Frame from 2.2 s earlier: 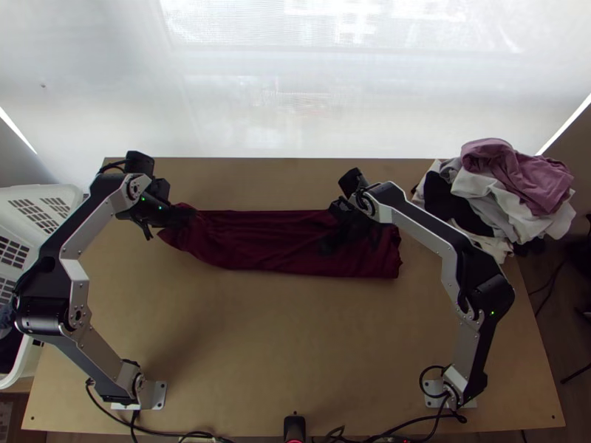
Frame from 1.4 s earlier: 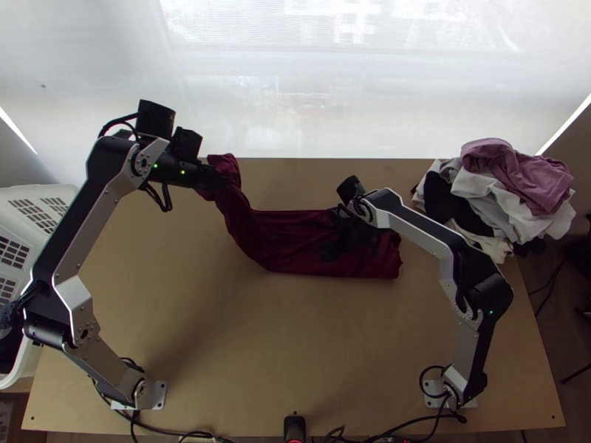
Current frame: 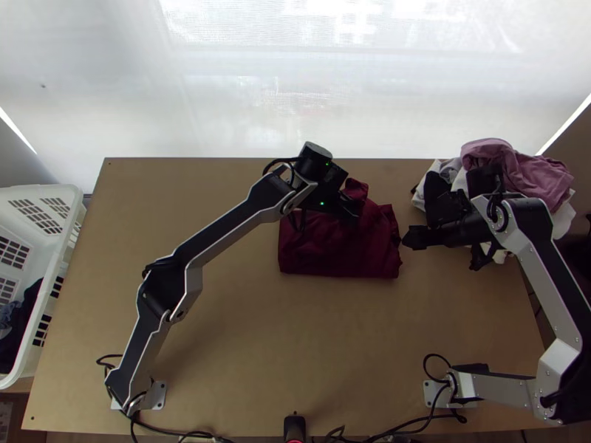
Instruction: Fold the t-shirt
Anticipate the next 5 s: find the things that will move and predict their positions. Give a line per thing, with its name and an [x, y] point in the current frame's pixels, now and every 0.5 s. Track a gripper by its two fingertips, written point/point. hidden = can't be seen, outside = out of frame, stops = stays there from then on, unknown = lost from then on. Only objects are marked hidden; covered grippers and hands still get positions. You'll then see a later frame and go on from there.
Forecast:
maroon t-shirt: [340, 236] [340, 240] [340, 241] [340, 241] [342, 241] [342, 241] [342, 241] [343, 239] [343, 238] [350, 229] [365, 212]
robot's left gripper: [358, 209]/[359, 209] [360, 209]/[380, 225] [289, 198]/[312, 207] [275, 219]/[297, 227] [279, 228]/[300, 237] [277, 233]/[298, 243] [274, 234]/[295, 244] [273, 234]/[294, 244] [272, 234]/[293, 243] [269, 231]/[291, 241] [252, 225]/[276, 235]
robot's right gripper: [399, 242]/[430, 239] [398, 245]/[428, 243] [361, 227]/[388, 219] [354, 251]/[379, 244] [383, 255]/[409, 250] [343, 260]/[367, 237] [325, 278]/[342, 249] [322, 282]/[337, 254] [317, 266]/[332, 240] [325, 241]/[327, 238] [356, 194]/[359, 191]

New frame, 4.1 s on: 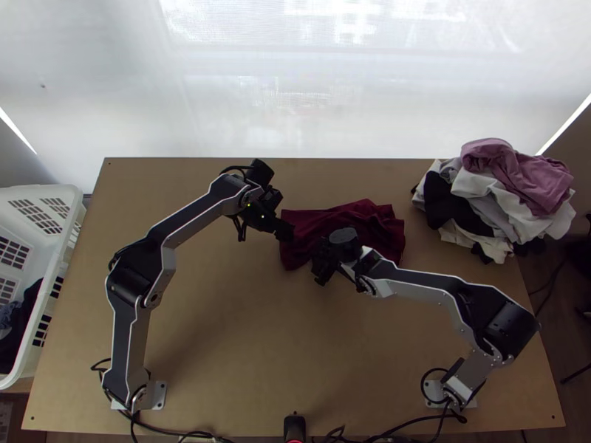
maroon t-shirt: [344, 237] [351, 227] [375, 202] [489, 159] [569, 174] [567, 189] [547, 181] [530, 173] stops
robot's left gripper: [272, 234]/[293, 243] [267, 229]/[289, 239] [247, 226]/[270, 235] [222, 241]/[246, 250] [211, 258]/[236, 267] [201, 264]/[227, 272] [193, 269]/[218, 276] [191, 268]/[217, 275] [175, 245]/[204, 254] [118, 235]/[156, 240] [85, 275]/[124, 268]
robot's right gripper: [317, 261]/[331, 238] [326, 234]/[329, 231] [370, 180]/[374, 177] [512, 113]/[519, 112] outside outside [538, 123]/[543, 124] [481, 160]/[511, 162] [472, 145]/[516, 146] [430, 190]/[474, 186] [418, 265]/[458, 254]

